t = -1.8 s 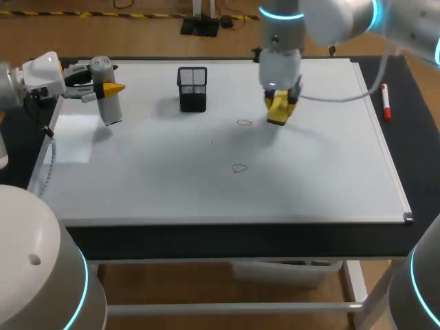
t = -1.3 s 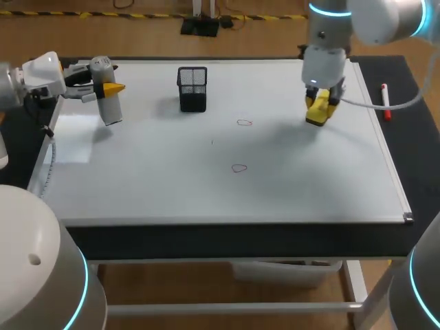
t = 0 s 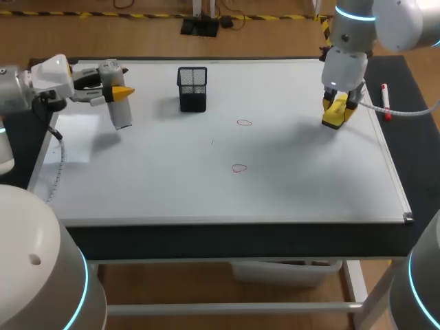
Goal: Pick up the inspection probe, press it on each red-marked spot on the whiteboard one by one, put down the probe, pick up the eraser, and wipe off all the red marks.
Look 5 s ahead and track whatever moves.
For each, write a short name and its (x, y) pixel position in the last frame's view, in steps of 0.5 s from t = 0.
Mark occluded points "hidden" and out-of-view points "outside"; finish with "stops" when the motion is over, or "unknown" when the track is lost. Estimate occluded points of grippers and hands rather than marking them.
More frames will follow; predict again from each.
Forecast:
gray cylindrical inspection probe: (115, 95) (151, 100) (186, 103) (215, 101) (231, 97) (238, 95) (245, 93) (247, 93) (247, 93) (246, 92) (238, 91)
robot's left gripper: (126, 79) (161, 87) (195, 87) (227, 85) (244, 79) (253, 75) (256, 76) (256, 78) (257, 79) (256, 78) (251, 75)

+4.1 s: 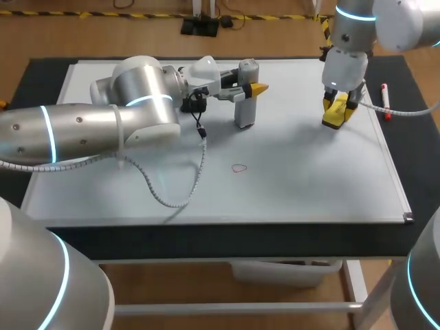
gray cylindrical inspection probe: (247, 93) (246, 92) (232, 91) (199, 92) (166, 93) (142, 96) (127, 100) stops
yellow whiteboard eraser: (337, 111) (337, 111) (337, 111) (337, 111) (337, 111) (337, 111) (332, 111) (310, 107) (270, 110) (241, 116) (233, 118)
robot's left gripper: (256, 79) (256, 77) (247, 75) (214, 75) (175, 76) (142, 80) (134, 84) stops
robot's right gripper: (338, 114) (338, 114) (338, 114) (338, 114) (338, 114) (338, 114) (338, 114) (315, 108) (270, 111) (239, 118) (233, 121)

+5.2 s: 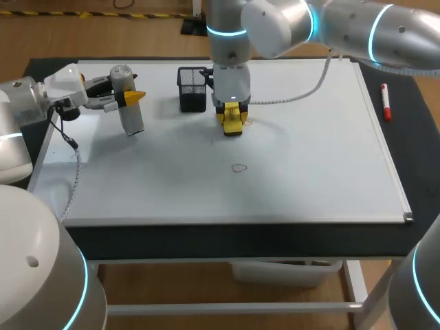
yellow whiteboard eraser: (232, 119) (238, 120) (245, 120) (253, 119) (258, 117) (260, 113) (262, 108) (256, 107) (246, 111) (244, 115) (246, 117)
robot's right gripper: (233, 121) (238, 122) (248, 123) (257, 122) (266, 113) (298, 100) (280, 105) (255, 107) (246, 113) (243, 118) (246, 119)

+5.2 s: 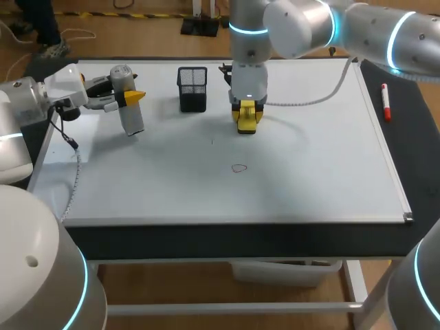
gray cylindrical inspection probe: (127, 100) (127, 100) (127, 100) (127, 100) (127, 100) (127, 100) (141, 105) (168, 114) (200, 123) (221, 131) (232, 135)
yellow whiteboard eraser: (247, 117) (258, 118) (263, 113) (291, 102) (313, 98) stops
robot's left gripper: (134, 84) (134, 84) (134, 84) (134, 84) (134, 84) (134, 84) (145, 89) (178, 102) (213, 109) (236, 120) (245, 124)
robot's right gripper: (249, 119) (259, 120) (265, 114) (294, 103) (315, 101) stops

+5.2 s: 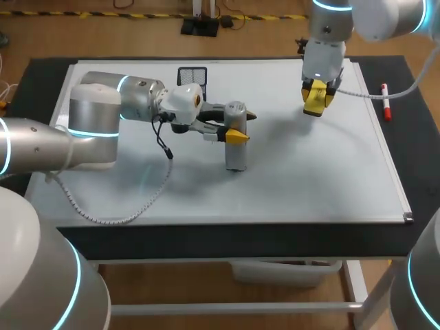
gray cylindrical inspection probe: (236, 136) (236, 134) (237, 132) (238, 131) (210, 106) (179, 91) (164, 87) (159, 86) stops
yellow whiteboard eraser: (316, 98) (316, 98) (316, 98) (316, 98) (316, 98) (316, 98) (316, 98) (316, 98) (312, 102) (296, 116) (267, 135)
robot's left gripper: (247, 124) (251, 126) (251, 126) (249, 119) (220, 89) (186, 75) (170, 72) (166, 70) stops
robot's right gripper: (318, 101) (318, 101) (318, 101) (318, 101) (318, 101) (318, 101) (318, 101) (318, 101) (317, 101) (298, 119) (266, 136)

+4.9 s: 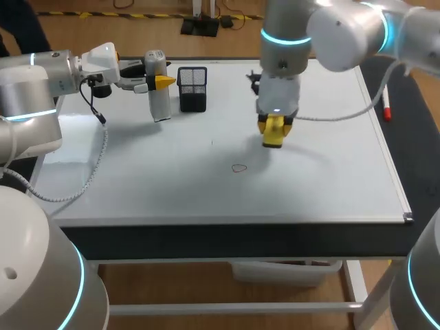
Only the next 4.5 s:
yellow whiteboard eraser: (274, 130) (236, 154) (228, 164) (227, 168) (233, 169) (244, 169) (254, 159) (255, 148) (245, 155) (238, 161)
robot's right gripper: (274, 132) (236, 155) (226, 164) (227, 168) (233, 168) (247, 170) (255, 158) (262, 144) (244, 156) (237, 162)

